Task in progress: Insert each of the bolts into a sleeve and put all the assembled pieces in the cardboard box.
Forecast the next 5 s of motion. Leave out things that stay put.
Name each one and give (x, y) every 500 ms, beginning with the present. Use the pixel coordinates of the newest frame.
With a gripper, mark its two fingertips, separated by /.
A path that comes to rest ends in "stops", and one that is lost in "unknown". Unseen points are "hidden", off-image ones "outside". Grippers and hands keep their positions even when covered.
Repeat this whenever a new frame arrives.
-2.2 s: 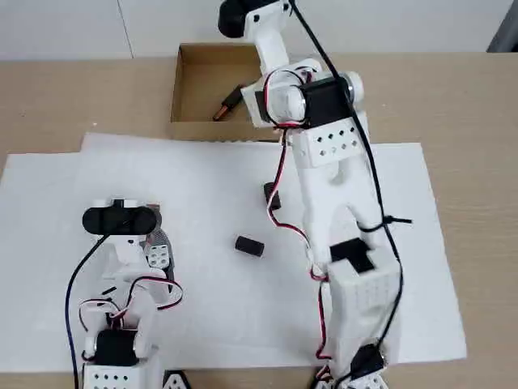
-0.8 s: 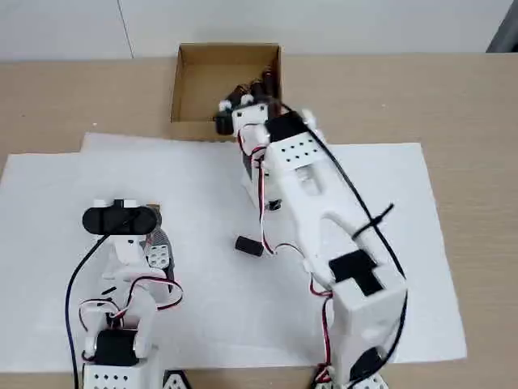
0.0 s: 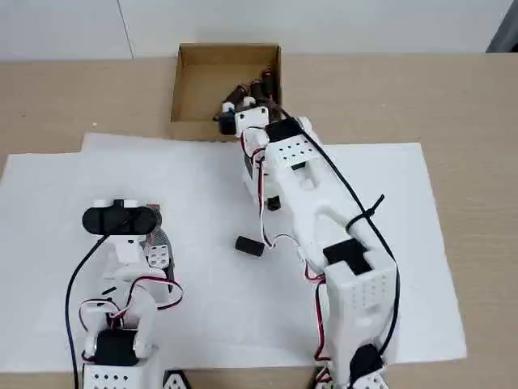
black sleeve: (272, 195) (273, 196) (283, 190) (289, 186) hidden hidden hidden hidden hidden hidden hidden
left gripper: (151, 210)/(158, 214) (151, 210)/(158, 214) (151, 210)/(158, 214) (148, 210)/(155, 214) (142, 209)/(149, 213) (137, 207)/(144, 209) (132, 204)/(145, 198) (121, 223)/(141, 206) (121, 233)/(144, 212) (121, 233)/(145, 214) (116, 234)/(139, 216)
right gripper: (261, 202)/(285, 195) (264, 199)/(281, 194) (273, 194)/(291, 188) (297, 200)/(315, 195) (342, 221)/(361, 219) (378, 239)/(398, 241) (382, 250)/(401, 252) (399, 261)/(418, 266) stops

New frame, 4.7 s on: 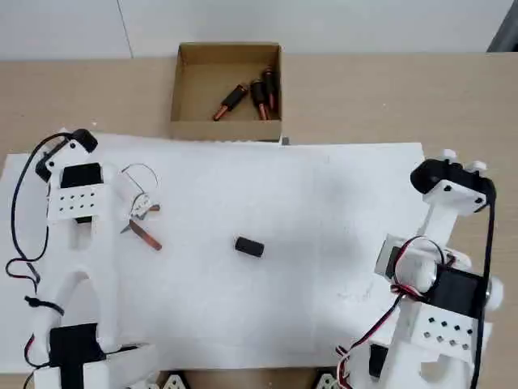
black sleeve: hidden hidden hidden hidden hidden hidden hidden (322, 227) (302, 234) (264, 248) (253, 250)
copper bolt: (138, 231) (138, 231) (138, 231) (139, 231) (137, 222) (139, 211) (146, 205) (154, 200) (170, 199) (195, 202) (224, 216)
left gripper: (121, 233)/(145, 215) (114, 234)/(137, 216) (120, 238)/(141, 222) (127, 238)/(143, 226) (128, 226)/(139, 217) (131, 213)/(142, 206) (139, 206)/(152, 200) (147, 198)/(161, 193) (162, 195)/(178, 190) (184, 197)/(201, 190) (212, 206)/(230, 202)
right gripper: (400, 259)/(418, 265) (400, 259)/(418, 265) (400, 259)/(418, 265) (400, 259)/(418, 265) (401, 258)/(420, 263) (386, 251)/(405, 254) (357, 240)/(375, 240) (327, 230)/(346, 226) (293, 235)/(311, 228) (256, 254)/(273, 242) (244, 258)/(261, 245)

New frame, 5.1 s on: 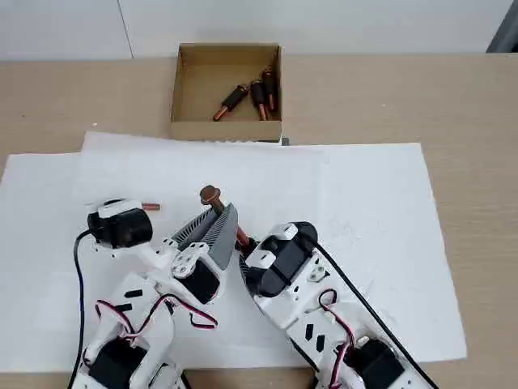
black sleeve: (253, 250) (251, 250) (249, 250) (248, 251) (248, 252) (248, 252) (270, 239) (298, 216) (291, 159) (265, 107) (248, 79)
copper bolt: (226, 217) (238, 231) (245, 241) (247, 247) (248, 252) (248, 252) (270, 236) (297, 211) (290, 153) hidden hidden
left gripper: (214, 207)/(232, 203) (227, 223)/(246, 220) (234, 232)/(253, 233) (235, 233)/(253, 240) (224, 224)/(256, 231) (187, 201)/(206, 203) (143, 209)/(151, 209) (141, 230)/(148, 231) (142, 236)/(150, 236) stops
right gripper: (244, 258)/(261, 245) (243, 258)/(260, 245) (241, 258)/(258, 245) (240, 258)/(257, 245) (240, 259)/(257, 246) (240, 259)/(257, 246) (261, 244)/(279, 233) (286, 216)/(307, 209) (276, 160)/(299, 152) (254, 111)/(274, 103) (236, 89)/(254, 80)

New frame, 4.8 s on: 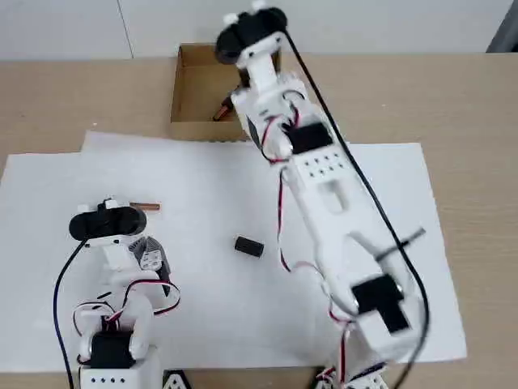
black sleeve: (248, 79) hidden hidden hidden hidden (245, 100) stops
left gripper: (142, 236)/(150, 237) (142, 236)/(150, 237) (142, 236)/(150, 237) (142, 236)/(150, 237) (142, 236)/(150, 237) (142, 236)/(150, 237) (140, 236)/(147, 237) (134, 238)/(141, 237) (121, 239)/(129, 238) stops
right gripper: (240, 84)/(258, 75) (231, 96)/(248, 87) (230, 98)/(250, 81) (236, 104)/(258, 88) (248, 135)/(271, 123) (263, 185)/(286, 173) (258, 224)/(279, 209) (241, 252)/(260, 234) (242, 256)/(258, 237) (243, 257)/(256, 237) (248, 249)/(260, 235)

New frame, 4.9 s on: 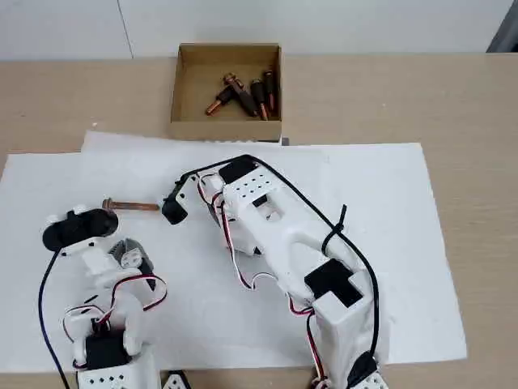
black sleeve: (250, 245) hidden hidden (336, 238) (372, 252) (386, 250) stops
left gripper: (121, 239)/(129, 238) (121, 238)/(128, 237) (121, 237)/(128, 236) (121, 237)/(128, 236) (120, 239)/(127, 238) (104, 209)/(114, 207) (97, 183)/(112, 175) (104, 193)/(123, 177) (108, 216)/(126, 200) (111, 215)/(129, 200) (105, 215)/(121, 199)
right gripper: (244, 252)/(256, 237) (263, 238)/(277, 225) (300, 221)/(316, 211) (328, 245)/(346, 234) (361, 251)/(381, 249) (375, 251)/(396, 251) stops

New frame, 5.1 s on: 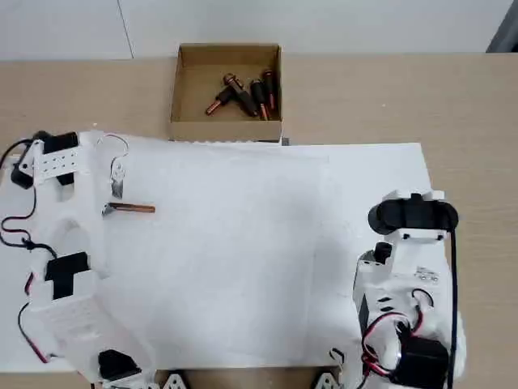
black sleeve: (383, 252) (383, 252) (383, 252) (383, 251) (383, 250) (384, 247) (365, 242) (323, 240) (275, 241) hidden (245, 246)
copper bolt: (126, 207) (126, 211) (124, 214) (107, 181) (116, 159) (124, 179) (122, 194) (135, 197) (156, 199) (189, 198) (219, 212)
left gripper: (104, 215)/(120, 199) (107, 221)/(121, 207) (108, 223)/(120, 208) (91, 186)/(103, 174) (99, 155)/(110, 145) (107, 167)/(121, 158) (104, 184)/(119, 174) (117, 190)/(133, 180) (139, 193)/(155, 184) (169, 190)/(186, 182) (201, 203)/(219, 195)
right gripper: (372, 253)/(393, 253) (372, 253)/(393, 253) (372, 253)/(393, 253) (372, 252)/(393, 252) (372, 251)/(393, 251) (372, 247)/(394, 247) (354, 241)/(375, 239) (312, 241)/(332, 235) (264, 245)/(283, 234) (244, 260)/(262, 247) (237, 254)/(254, 240)

